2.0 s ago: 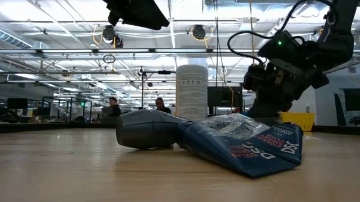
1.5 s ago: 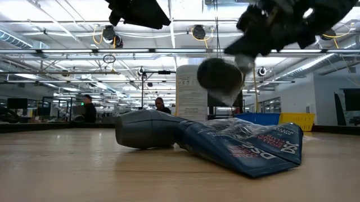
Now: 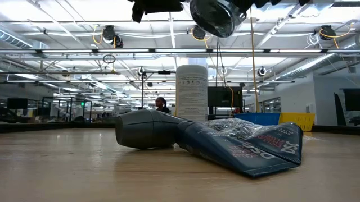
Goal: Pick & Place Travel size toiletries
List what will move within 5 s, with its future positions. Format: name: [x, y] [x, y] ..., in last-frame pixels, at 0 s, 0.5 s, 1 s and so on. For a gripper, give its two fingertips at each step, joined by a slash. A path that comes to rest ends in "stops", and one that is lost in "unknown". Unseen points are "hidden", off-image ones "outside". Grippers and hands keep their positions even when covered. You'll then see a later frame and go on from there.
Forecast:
black oval item in clear plastic wrap: [217, 15] [215, 11] [214, 12] [209, 13] [207, 10] [206, 6] [98, 7] [11, 8] hidden hidden hidden
robot's left gripper: [185, 6]/outside outside outside outside outside outside [158, 7]/[157, 6] outside outside outside outside

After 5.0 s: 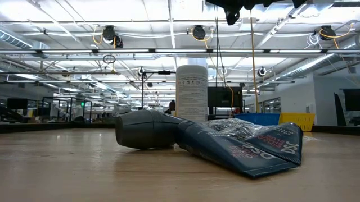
black oval item in crinkled plastic wrap: [233, 130] [233, 130] [233, 130] [233, 130] [233, 130] [233, 130] [230, 127] [229, 128] [230, 130] [223, 111] [206, 59]
robot's left gripper: outside outside outside [86, 29]/[82, 18] [128, 32]/[129, 25] [129, 34]/[130, 27] [129, 34]/[130, 27] [129, 34]/[130, 27] [129, 34]/[130, 27] [128, 34]/[129, 27] [137, 23]/[139, 13]
robot's right gripper: outside outside [211, 5]/[210, 8] [240, 65]/[238, 69] [247, 87]/[244, 96] [236, 107]/[234, 116] [230, 108]/[228, 118] [229, 112]/[229, 120] [226, 120]/[226, 126] [215, 112]/[215, 112] [212, 37]/[212, 37]

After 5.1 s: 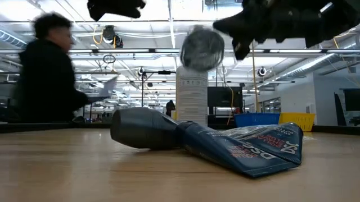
black oval item in crinkled plastic wrap: [202, 49] [206, 13] [201, 3] [200, 1] [186, 7] [173, 12] hidden hidden hidden hidden hidden
robot's left gripper: [143, 15]/[145, 5] [168, 5]/outside outside outside outside [165, 8]/[165, 7] [45, 6]/[43, 4] outside outside outside outside
robot's right gripper: [214, 24]/[214, 24] outside outside outside outside outside outside stops

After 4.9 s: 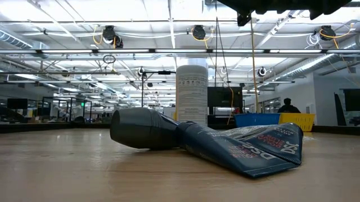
oval mirror in clear plastic wrap: [247, 134] [247, 134] [247, 134] [247, 134] [247, 134] [247, 134] [247, 132] [244, 127] [242, 122] [209, 76] [199, 27]
robot's left gripper: outside outside outside outside [52, 44]/[51, 37] [86, 51]/[87, 47] [90, 53]/[92, 49] [91, 52]/[93, 48] [93, 51]/[95, 47] [113, 45]/[117, 41] [145, 25]/[149, 20]
robot's right gripper: outside outside outside [227, 26]/[225, 29] [265, 93]/[264, 95] [264, 114]/[263, 117] [260, 134]/[259, 136] [264, 140]/[264, 140] [249, 110]/[249, 110] [225, 46]/[225, 46] [215, 1]/[215, 1]

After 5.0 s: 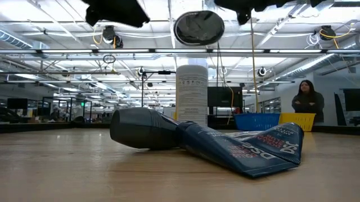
oval mirror in clear plastic wrap: [199, 27] [197, 15] [197, 5] [201, 7] [201, 15] [236, 122] [253, 136] stops
robot's left gripper: [145, 25]/[149, 20] [165, 7]/[169, 0] outside outside outside outside [168, 16]/[168, 16] [170, 13]/[170, 13] stops
robot's right gripper: [215, 1]/[215, 1] outside outside outside outside outside [229, 36]/[227, 39] [260, 106]/[260, 107] [278, 121]/[279, 126] [281, 128]/[284, 136] [280, 131]/[282, 135]

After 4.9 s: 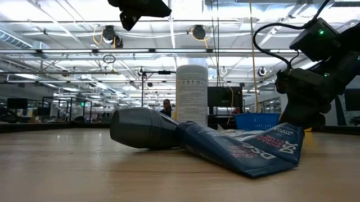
oval mirror in clear plastic wrap: [253, 136] [248, 132] [234, 95] [215, 53] [202, 20] [197, 12] [190, 11] [181, 11] [172, 10] [162, 9] [120, 1]
robot's left gripper: [170, 14]/[170, 13] [169, 15]/[169, 15] [169, 15]/[169, 15] [169, 16]/[169, 14] [176, 7]/[176, 6] [173, 12]/[177, 8] [171, 19]/[182, 18] [171, 20]/[182, 18] [175, 18]/[176, 18] [163, 9]/[163, 9] outside
robot's right gripper: [280, 130]/[283, 136] [271, 125]/[271, 125] [233, 71]/[233, 71] [217, 25]/[217, 25] outside outside outside outside outside outside/[189, 1] [192, 7]/[194, 13]

